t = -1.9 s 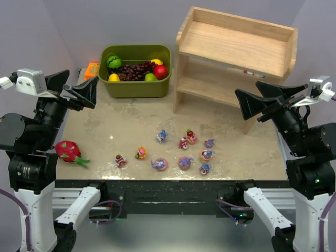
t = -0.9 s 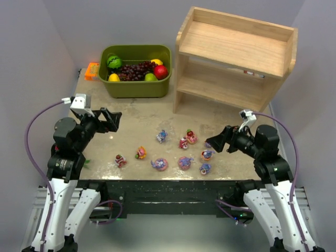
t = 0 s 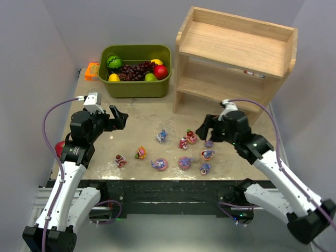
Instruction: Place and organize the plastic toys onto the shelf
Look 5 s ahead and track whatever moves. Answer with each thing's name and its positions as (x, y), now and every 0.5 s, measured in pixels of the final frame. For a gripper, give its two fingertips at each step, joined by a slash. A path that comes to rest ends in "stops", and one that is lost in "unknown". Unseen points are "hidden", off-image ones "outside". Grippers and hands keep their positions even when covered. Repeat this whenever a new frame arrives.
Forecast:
robot's right gripper: (196, 132)/(210, 132) (185, 145)/(201, 144) (195, 168)/(212, 169) (204, 169)/(218, 172) (201, 164)/(213, 168) (200, 164)/(210, 166) (202, 165)/(209, 167) (200, 160)/(208, 161) (200, 140)/(208, 141) (197, 100)/(206, 101) (190, 85)/(199, 86)

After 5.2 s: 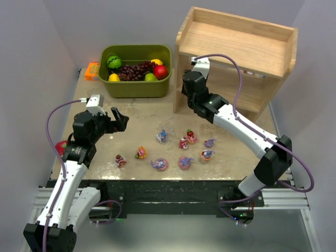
robot's right gripper: (188, 82)/(196, 83) (183, 84)/(191, 84) (184, 81)/(192, 82) (184, 80)/(193, 81) (185, 80)/(197, 82) (186, 80)/(195, 82) (185, 79)/(196, 81) (182, 80)/(200, 82) (186, 84)/(205, 85) (177, 127)/(192, 118) (163, 139)/(178, 136)

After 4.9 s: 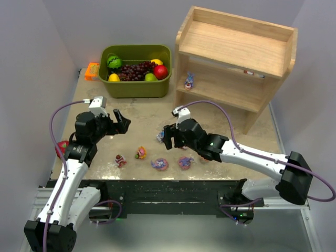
robot's right gripper: (163, 139)/(177, 134) (153, 141)/(167, 143) (154, 139)/(166, 144) (157, 134)/(169, 140) (155, 132)/(167, 137) (158, 131)/(168, 133) (151, 138)/(159, 134) (147, 142)/(158, 133) (143, 141)/(159, 134) (150, 139)/(167, 139) (145, 140)/(162, 143)

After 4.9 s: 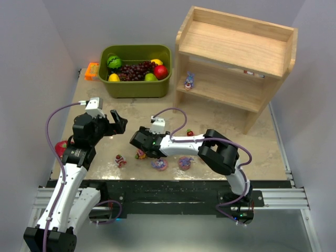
robot's right gripper: (144, 139)/(161, 142) (149, 138)/(164, 143) (153, 137)/(162, 140) (156, 136)/(164, 138) (164, 118)/(173, 119) (194, 103)/(203, 106) (204, 96)/(213, 99) (201, 89)/(210, 92) (203, 87)/(212, 89) (202, 86)/(211, 88) (201, 86)/(210, 88)

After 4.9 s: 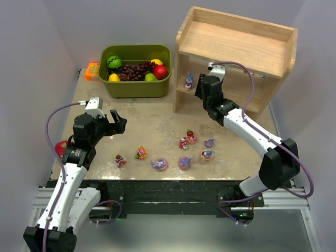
robot's right gripper: (201, 86)/(210, 88) (201, 86)/(210, 88) (199, 86)/(212, 88) (200, 86)/(212, 88) (199, 87)/(211, 89) (199, 89)/(212, 91) (199, 91)/(211, 93) (197, 92)/(211, 94) (201, 92)/(216, 94) (209, 119)/(224, 120) (182, 157)/(195, 152)

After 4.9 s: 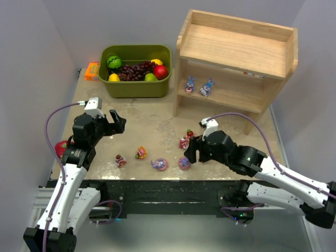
purple bunny on pink donut toy: (185, 163) (185, 163) hidden hidden (179, 148) hidden hidden hidden hidden hidden hidden
robot's right gripper: (185, 153)/(198, 149) (181, 168)/(193, 165) (181, 165)/(192, 164) (179, 163)/(188, 162) (180, 157)/(186, 156) (193, 122)/(200, 123) (222, 101)/(229, 103) (220, 94)/(227, 96) (220, 92)/(227, 95) (220, 91)/(227, 93) (221, 95)/(228, 97)

